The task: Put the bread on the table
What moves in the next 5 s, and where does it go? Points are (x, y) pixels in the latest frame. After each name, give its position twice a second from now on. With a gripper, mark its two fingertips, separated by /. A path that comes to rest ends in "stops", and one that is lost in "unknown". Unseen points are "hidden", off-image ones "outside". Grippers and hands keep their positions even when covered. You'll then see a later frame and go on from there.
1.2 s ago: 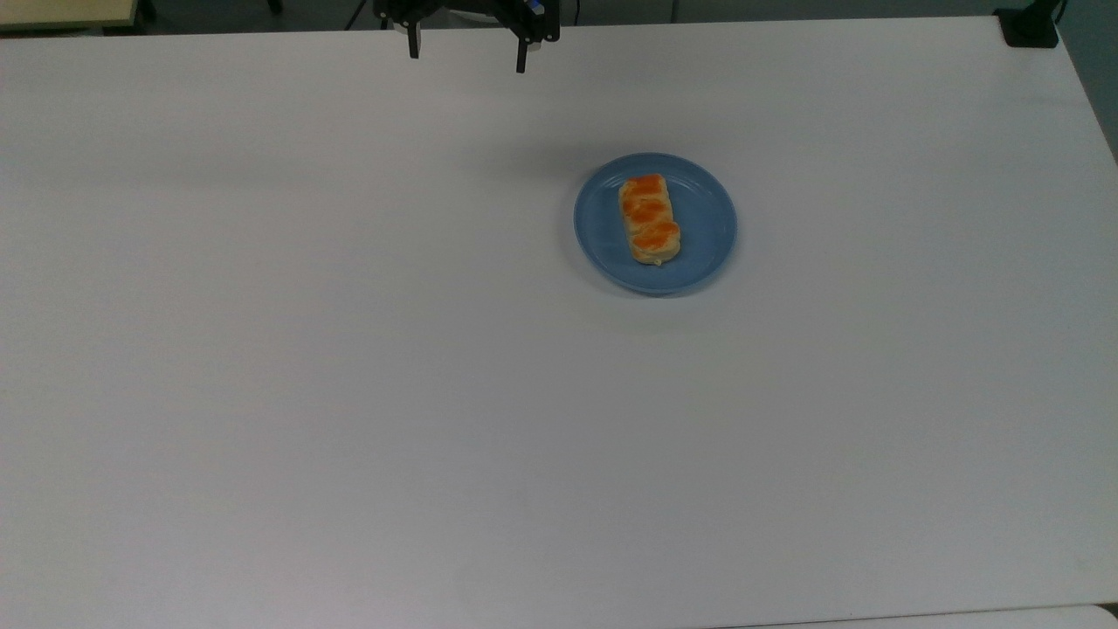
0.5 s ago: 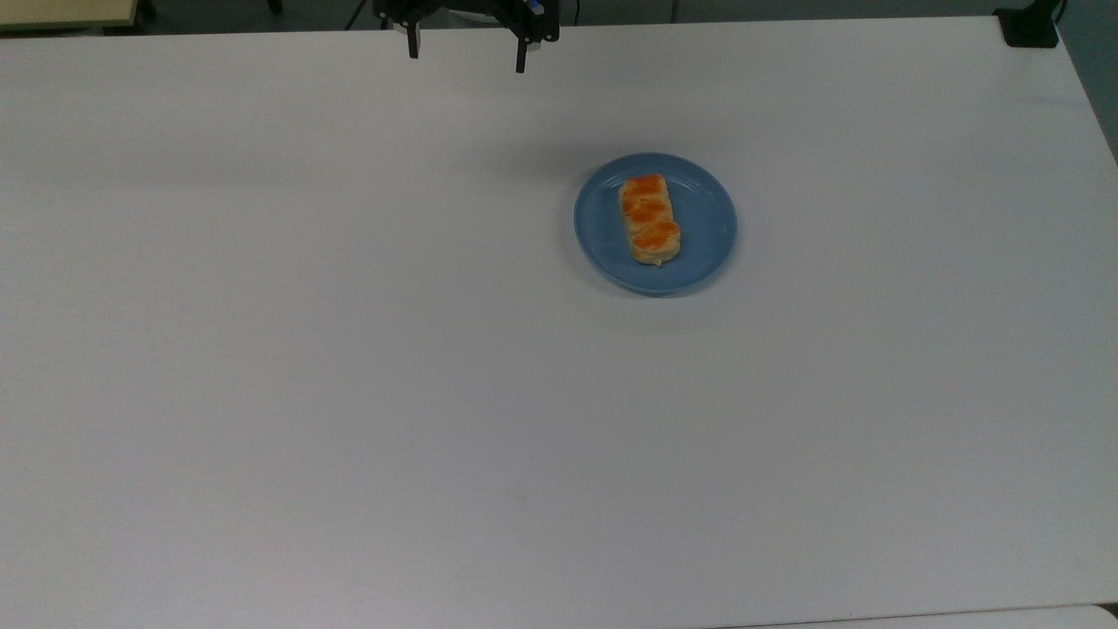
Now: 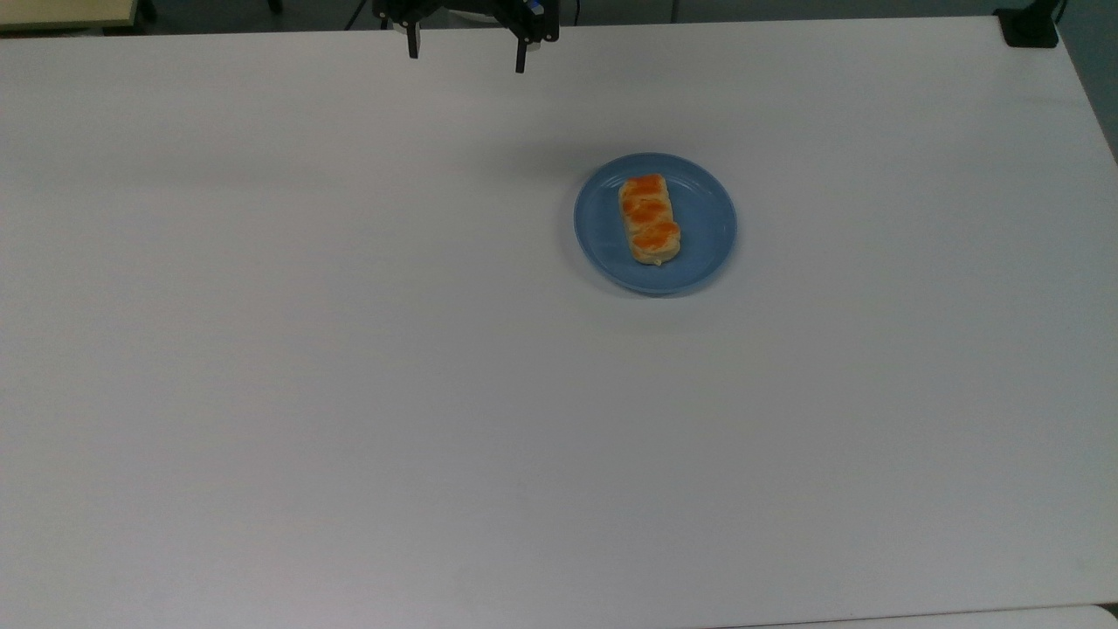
golden bread roll: (650, 220) (650, 220) (650, 220) (650, 220) (650, 220) (650, 220) (650, 220) (655, 219) (579, 221) (456, 249) (423, 266)
gripper: (423, 55)/(518, 70) (430, 57)/(525, 70) (451, 64)/(545, 74) (504, 86)/(593, 90) (592, 168)/(670, 166) (615, 205)/(684, 202) (613, 222)/(679, 220) (636, 229)/(664, 228) (588, 218)/(619, 218) (410, 245)/(445, 243) (377, 267)/(451, 265)

